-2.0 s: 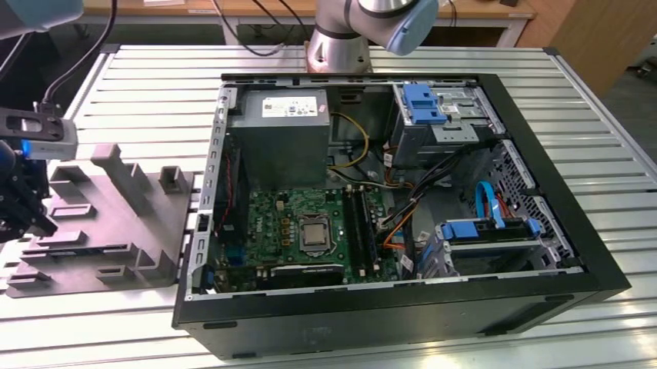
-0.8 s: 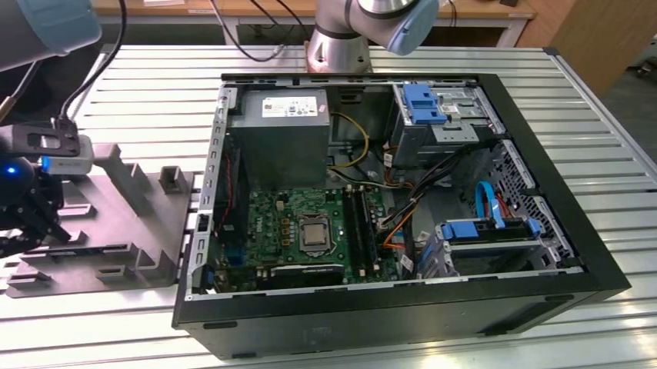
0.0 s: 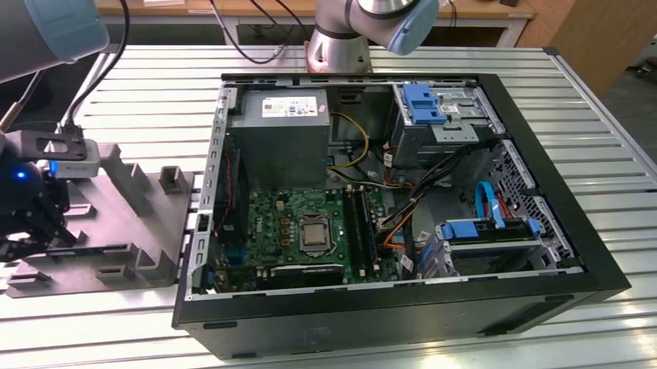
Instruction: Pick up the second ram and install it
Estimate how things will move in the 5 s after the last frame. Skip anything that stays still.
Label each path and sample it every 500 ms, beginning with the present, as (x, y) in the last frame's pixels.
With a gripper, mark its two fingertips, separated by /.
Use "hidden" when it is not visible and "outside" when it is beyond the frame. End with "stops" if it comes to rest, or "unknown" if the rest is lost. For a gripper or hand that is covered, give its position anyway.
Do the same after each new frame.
gripper: (77, 254)/(76, 254) (78, 254)/(78, 254) (78, 254)/(77, 255) (80, 247)/(74, 261) (81, 245)/(73, 263) (81, 245)/(74, 263) (83, 247)/(75, 264) (83, 249)/(76, 266) stops

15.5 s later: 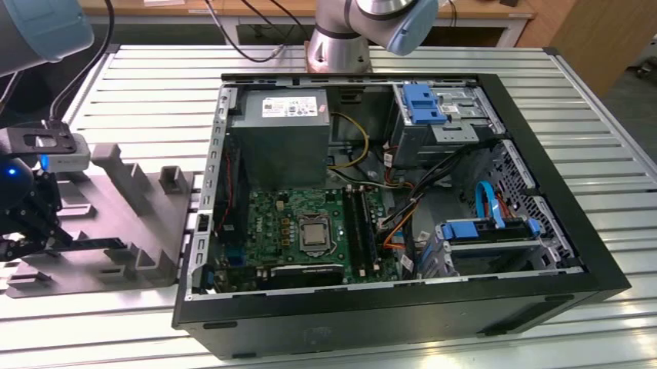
dark RAM stick: (67, 246) (66, 245) (61, 240) (55, 236) (48, 228) (40, 220) (32, 212) (24, 204) (21, 199) (19, 196) (17, 192)
gripper: (73, 253)/(72, 254) (71, 253)/(71, 253) (66, 249)/(66, 250) (60, 244)/(60, 245) (52, 238)/(52, 239) (43, 231)/(43, 232) (34, 223)/(34, 224) (25, 215)/(24, 216) (17, 208)/(16, 209) (9, 201)/(9, 202) (7, 199)/(7, 200)

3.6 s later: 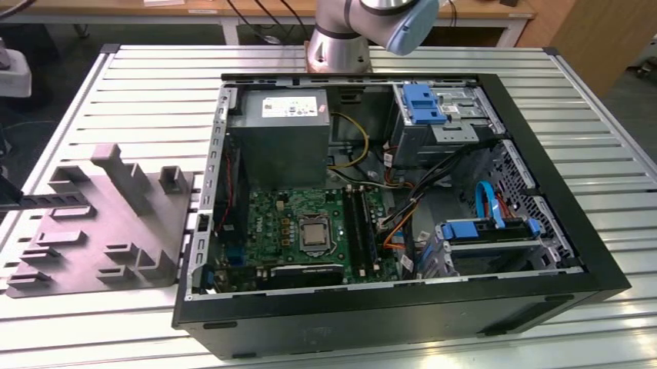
dark RAM stick: (23, 202) (20, 198) (18, 195) (16, 191) (14, 188) (22, 186) (21, 181) (14, 172) (4, 159) (1, 154) (2, 153)
gripper: (23, 213)/(23, 214) (15, 206)/(15, 208) (9, 200)/(8, 202) (7, 199)/(7, 200) (8, 199)/(8, 200) (18, 198)/(18, 199) (24, 197)/(23, 198) (12, 187)/(11, 188) outside outside outside

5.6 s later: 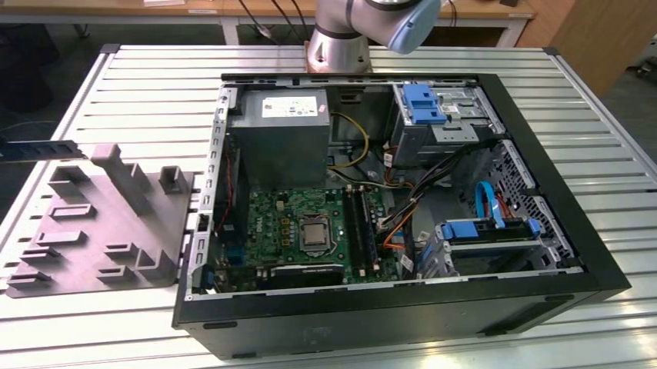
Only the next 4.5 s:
dark RAM stick: (13, 152) (38, 152) (61, 151) (83, 150) (104, 149) (126, 148) (149, 148) (174, 147) (199, 146) (222, 146)
gripper: (6, 166)/(5, 167) (28, 165)/(28, 166) (53, 163)/(52, 164) (77, 162)/(76, 163) (101, 161)/(100, 162) (124, 159)/(124, 160) (147, 158)/(147, 159) (170, 157)/(170, 158) (193, 156)/(193, 157) (215, 155)/(215, 156)

